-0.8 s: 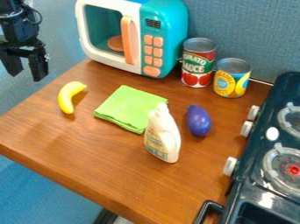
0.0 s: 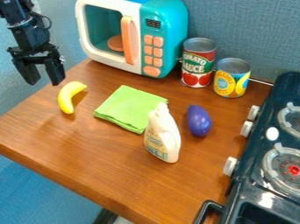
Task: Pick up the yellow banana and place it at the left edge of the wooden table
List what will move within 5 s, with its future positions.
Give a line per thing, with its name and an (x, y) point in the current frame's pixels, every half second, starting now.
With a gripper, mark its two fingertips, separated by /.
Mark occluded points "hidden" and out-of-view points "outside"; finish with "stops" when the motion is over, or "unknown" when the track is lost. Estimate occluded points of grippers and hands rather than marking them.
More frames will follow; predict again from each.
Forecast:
yellow banana: (69, 95) (68, 95) (67, 95) (66, 95) (58, 89) (43, 80) (31, 100) (28, 107) (26, 114) (23, 121) (22, 122)
black robot gripper: (34, 83)/(57, 84) (38, 90)/(60, 90) (43, 96)/(63, 96) (47, 102)/(66, 102) (40, 97)/(55, 99) (22, 85)/(37, 90) (9, 101)/(22, 109) (7, 107)/(20, 117) (4, 114)/(17, 124) (2, 120)/(14, 131) (23, 106)/(39, 118)

